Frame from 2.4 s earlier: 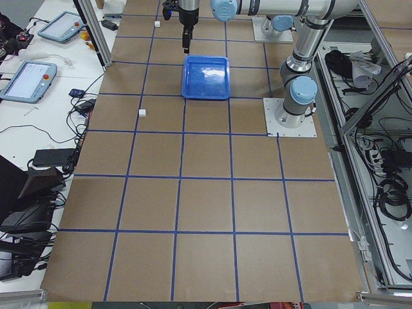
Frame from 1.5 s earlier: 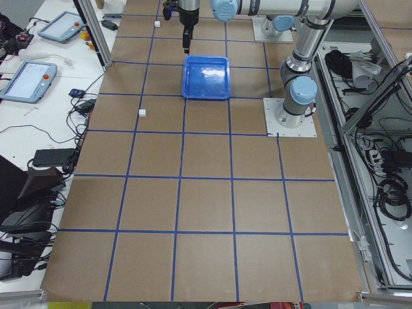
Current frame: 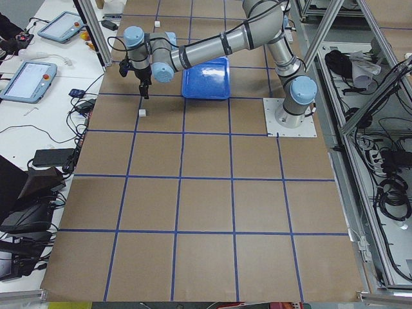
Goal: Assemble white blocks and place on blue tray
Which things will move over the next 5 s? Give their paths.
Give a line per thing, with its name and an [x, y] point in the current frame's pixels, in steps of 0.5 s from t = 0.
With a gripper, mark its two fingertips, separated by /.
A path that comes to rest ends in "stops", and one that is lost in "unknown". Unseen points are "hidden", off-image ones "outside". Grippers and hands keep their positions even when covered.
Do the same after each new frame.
small white block: [142, 113] [142, 113] [142, 113] [144, 111] [153, 101] [162, 92] [173, 85] [186, 81] [199, 77] [202, 77] [205, 76]
robot's left gripper: [148, 97]/[151, 84] [142, 115]/[144, 102] [142, 120]/[143, 107] [142, 120]/[144, 110] [143, 114]/[144, 109] [157, 96]/[158, 91] [176, 85]/[177, 80] [194, 77]/[194, 73] [199, 81]/[198, 77] [201, 80]/[200, 75] [205, 78]/[204, 74]
robot's right gripper: outside outside outside [174, 5]/[162, 2] [172, 10]/[159, 8] [168, 12]/[156, 10] [164, 15]/[152, 14] [163, 19]/[151, 17] [164, 21]/[152, 20] stops

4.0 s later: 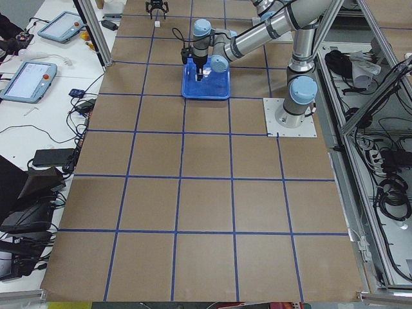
small white block: [200, 77] [202, 76] [205, 76] [207, 76] [208, 79] [208, 81] stops
small white block: [157, 24] [157, 24] [157, 24] [157, 24] [158, 22] [158, 18] [166, 20] [176, 25] [181, 28] hidden hidden
robot's left gripper: [199, 81]/[199, 77] [201, 79]/[201, 75] [205, 78]/[205, 74] [208, 80]/[207, 76] [207, 82]/[207, 77] [208, 84]/[207, 78] [208, 85]/[207, 74] [207, 86]/[207, 75] [206, 86]/[206, 75] stops
robot's right gripper: [164, 21]/[152, 21] [164, 22]/[152, 22] [164, 23]/[152, 24] [163, 25]/[154, 25] [160, 25]/[155, 25] [160, 20]/[155, 20] [167, 19]/[162, 20] [178, 25]/[173, 25] [187, 34]/[182, 34] [195, 47]/[189, 46] [202, 55]/[196, 55]

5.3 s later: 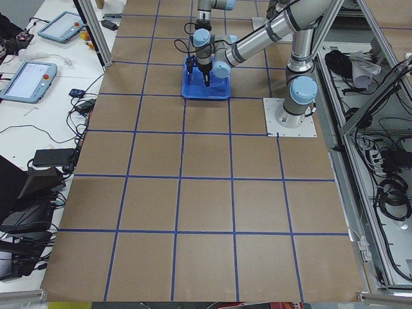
robot's right gripper: [203, 58]/[198, 57] [207, 64]/[201, 64] [206, 68]/[200, 68] [207, 70]/[202, 70] [207, 71]/[202, 71] [207, 72]/[201, 71] [206, 72]/[201, 71] [208, 73]/[202, 73] [209, 75]/[203, 75] [210, 76]/[204, 75] [213, 75]/[202, 74]

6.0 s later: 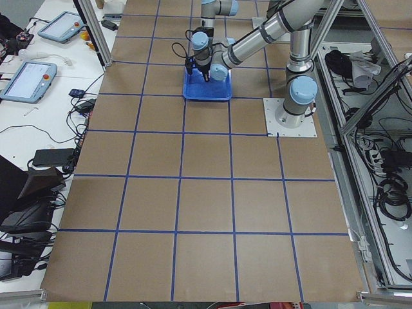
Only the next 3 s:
robot's left gripper: [207, 82]/[207, 81] [207, 81]/[207, 81] [204, 79]/[204, 79] [195, 71]/[195, 71] [188, 65]/[188, 64] [188, 61]/[188, 59] [189, 55]/[191, 43]
robot's right gripper: [211, 64]/[198, 61] [204, 44]/[195, 40] [193, 18]/[190, 12] [197, 3]/outside outside stops

